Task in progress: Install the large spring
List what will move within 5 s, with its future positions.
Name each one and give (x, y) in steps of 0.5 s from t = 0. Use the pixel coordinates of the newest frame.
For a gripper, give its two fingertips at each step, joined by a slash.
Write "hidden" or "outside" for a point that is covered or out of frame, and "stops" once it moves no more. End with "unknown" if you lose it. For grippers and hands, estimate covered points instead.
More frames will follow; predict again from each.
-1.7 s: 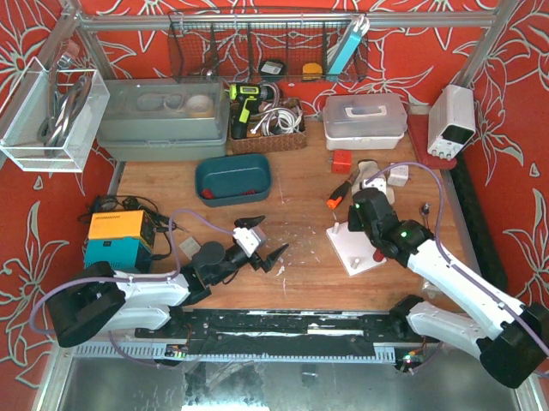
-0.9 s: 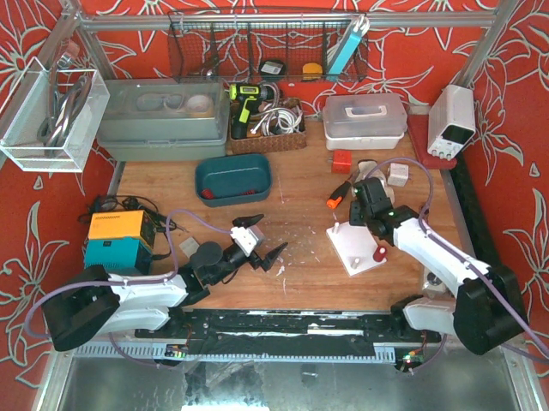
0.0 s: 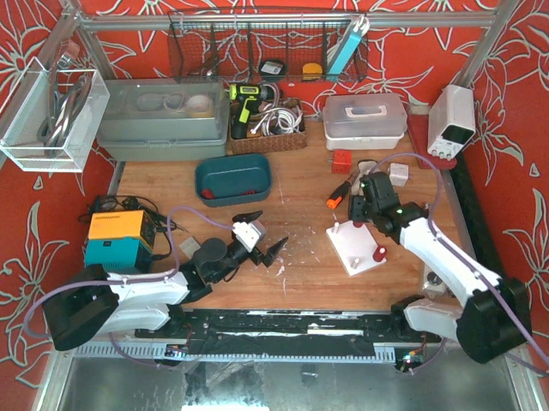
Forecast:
red coil spring: (207, 193) hidden hidden hidden hidden (207, 193) hidden hidden (222, 190) hidden (280, 203)
robot's left gripper: (263, 212)/(287, 238) (219, 171)/(250, 168) (228, 163)/(257, 168) (232, 155)/(255, 160) (232, 161)/(250, 156) (215, 180)/(226, 173) (208, 192)/(219, 185) (207, 197)/(219, 191) (214, 191)/(222, 187) (223, 162)/(231, 158) (278, 201)/(286, 205)
robot's right gripper: (352, 204)/(375, 205) (330, 214)/(359, 213) (326, 221)/(355, 217) (335, 214)/(366, 209) (350, 224)/(383, 221) (348, 227)/(381, 220) (347, 227)/(380, 220) (349, 232)/(382, 226) (353, 231)/(386, 226) (351, 219)/(386, 215) (327, 188)/(356, 186)

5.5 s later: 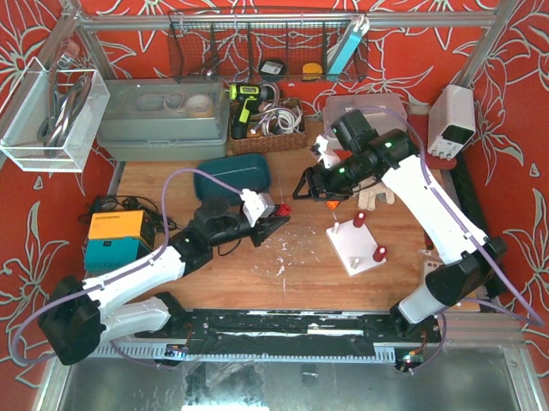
red coil spring: (282, 210) (292, 209) (302, 213) (339, 233) (353, 250) hidden hidden hidden (358, 263) stops
robot's left gripper: (284, 209)/(289, 218) (293, 208)/(297, 218) (293, 201)/(301, 219) (253, 196)/(281, 215) (245, 202)/(274, 217) (245, 202)/(274, 217) (245, 202)/(274, 217) (245, 202)/(274, 217) (230, 181)/(262, 190) (229, 174)/(245, 186) (230, 183)/(241, 199)
robot's right gripper: (294, 197)/(313, 200) (287, 210)/(300, 211) (292, 214)/(300, 213) (342, 233)/(352, 231) (356, 252)/(366, 250) (356, 254)/(366, 251) (356, 257)/(366, 255) (355, 257)/(367, 254) (352, 236)/(375, 230) (352, 223)/(382, 214) (349, 217)/(378, 207)

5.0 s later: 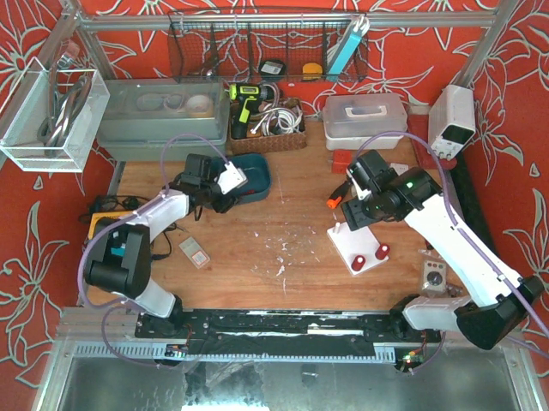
red coil spring: (248, 193) (246, 192) hidden hidden (255, 184) (255, 184) (255, 184) (254, 182) (253, 180) (252, 176) (248, 168)
robot's left gripper: (230, 184)/(241, 200) (228, 188)/(235, 200) (233, 197)/(235, 200) (253, 197)/(255, 199) (246, 192)/(257, 199) (237, 163)/(246, 166) (246, 178)/(258, 182) (245, 183)/(258, 187) (241, 176)/(253, 180) stops
robot's right gripper: (349, 218)/(378, 207) (351, 217)/(380, 206) (353, 219)/(382, 208) (354, 220)/(383, 209) (355, 220)/(384, 210) (353, 222)/(382, 212) (352, 214)/(381, 204) (350, 207)/(379, 198) (351, 205)/(380, 195) (352, 205)/(381, 196) (353, 199)/(383, 190)

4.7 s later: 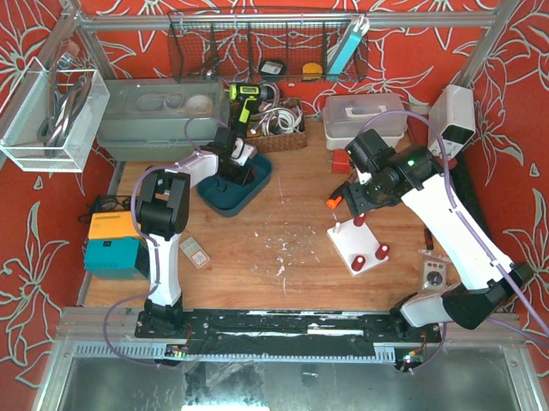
red coil spring: (251, 174) (247, 165) (283, 167) (309, 181) (314, 181) (319, 188) (342, 212) (343, 219) (339, 221) (337, 226) (336, 228)
robot's left gripper: (244, 177)/(251, 179) (241, 169)/(248, 171) (280, 168)/(286, 173) (307, 181)/(309, 188) (312, 183)/(312, 191) (306, 175)/(313, 196) (275, 187)/(294, 201) (269, 189)/(290, 202) (268, 190)/(289, 203) (268, 190)/(288, 202) (259, 188)/(282, 198)
robot's right gripper: (353, 205)/(382, 195) (351, 194)/(382, 185) (332, 172)/(353, 175) (309, 164)/(326, 171) (302, 175)/(315, 182) (310, 179)/(318, 182) (339, 206)/(349, 206) (339, 212)/(348, 212) (335, 213)/(344, 213) (332, 217)/(345, 216) (344, 197)/(377, 193)

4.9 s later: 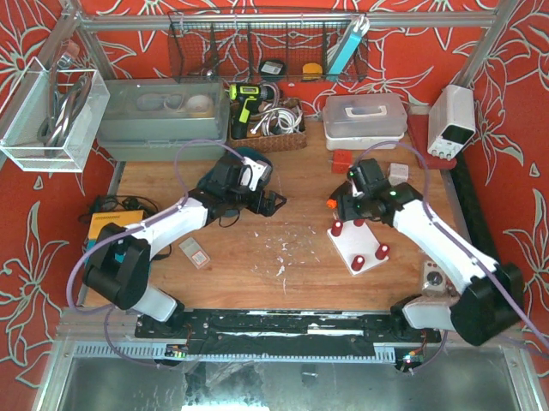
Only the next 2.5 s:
robot's left gripper: (263, 189)/(285, 201) (229, 165)/(259, 173) (188, 190)/(220, 192) (186, 195)/(217, 197) (178, 203)/(209, 202) (177, 200)/(208, 199)
robot's right gripper: (339, 208)/(364, 205) (366, 197)/(403, 191) (376, 191)/(410, 184) (380, 198)/(413, 196) (380, 196)/(412, 197) (375, 195)/(407, 195)

